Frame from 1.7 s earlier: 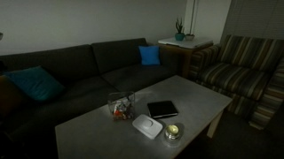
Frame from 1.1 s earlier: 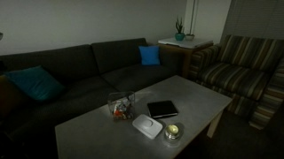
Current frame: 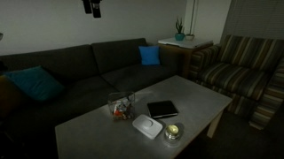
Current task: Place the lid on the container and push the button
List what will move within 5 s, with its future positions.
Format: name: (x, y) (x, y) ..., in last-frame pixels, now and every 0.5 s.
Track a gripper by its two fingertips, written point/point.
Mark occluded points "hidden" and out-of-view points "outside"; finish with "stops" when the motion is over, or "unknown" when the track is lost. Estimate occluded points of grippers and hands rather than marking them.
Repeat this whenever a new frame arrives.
gripper: (100, 17)/(91, 14) (121, 41)/(111, 35) (123, 43)/(114, 37) (125, 42)/(115, 37) (138, 56)/(125, 50) (149, 83)/(136, 75) (150, 82)/(137, 74) (151, 81)/(138, 74) (154, 89)/(141, 82) (155, 94)/(142, 87) (155, 93)/(142, 86)

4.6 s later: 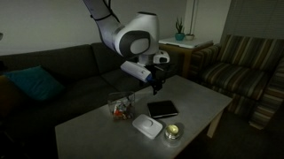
gripper: (155, 94)/(142, 86) (155, 94)/(143, 87) (157, 108)/(145, 101) (156, 123)/(144, 115) (157, 124)/(145, 116) (158, 123)/(146, 115) (156, 127)/(144, 119) (153, 132)/(141, 123) (152, 130)/(141, 121) (154, 127)/(143, 117) (151, 128)/(139, 120)

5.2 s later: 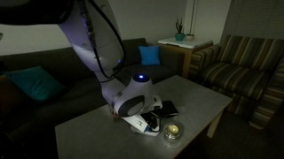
white lid with button: (146, 125) (146, 124) (147, 124) (151, 122) (156, 119) (157, 109) (153, 94) (140, 96) (129, 91) (112, 90) (105, 92)
clear container of snacks: (122, 106) (122, 106) (122, 106) (122, 106) (122, 106) (122, 106) (122, 106) (116, 106) stops
gripper: (151, 128)/(139, 120) (151, 126)/(141, 121) (150, 124)/(143, 121) (155, 125)/(147, 122) (160, 118)/(152, 117) (161, 107)/(152, 106) (156, 94)/(148, 93) (143, 96)/(135, 95) (133, 91)/(125, 89) (115, 91)/(107, 87) (112, 91)/(103, 87)

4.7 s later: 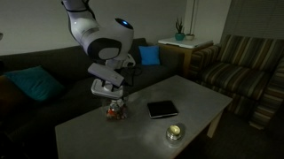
white lid with button: (107, 89) (104, 93) (103, 93) (108, 92) (115, 92) (120, 93) (121, 95) (121, 97) (121, 97) stops
clear container of snacks: (115, 106) (115, 106) (115, 106) (115, 106) (117, 106) (121, 106) (122, 107) stops
gripper: (113, 90)/(105, 86) (110, 94)/(101, 90) (108, 94)/(99, 91) (112, 94)/(104, 90) (120, 92)/(112, 89) (124, 95)/(117, 92) (128, 94)/(120, 92) (126, 96)/(118, 93) (125, 97)/(117, 95) (127, 97)/(119, 97) (129, 97)/(119, 97)

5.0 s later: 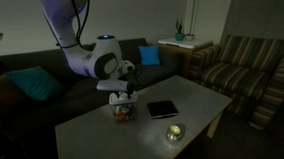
gripper: (129, 97)/(119, 97) (131, 98)/(117, 97) (129, 92)/(115, 90) (120, 93)/(112, 92) (119, 90)/(119, 90) (121, 91)/(120, 91) (126, 88)/(126, 88) (127, 89)/(127, 89) (128, 91)/(128, 91) (126, 90)/(125, 90) (117, 91)/(117, 91)

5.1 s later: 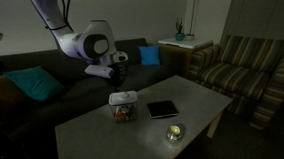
gripper: (119, 91)/(118, 91) (133, 96)/(132, 96) (133, 95)/(133, 95) (132, 96)/(132, 96) (131, 93)/(131, 93) (131, 92)/(131, 92) (131, 91)/(131, 91) (126, 89)/(126, 89) (122, 90)/(122, 90) (124, 94)/(124, 94) (125, 96)/(125, 96)

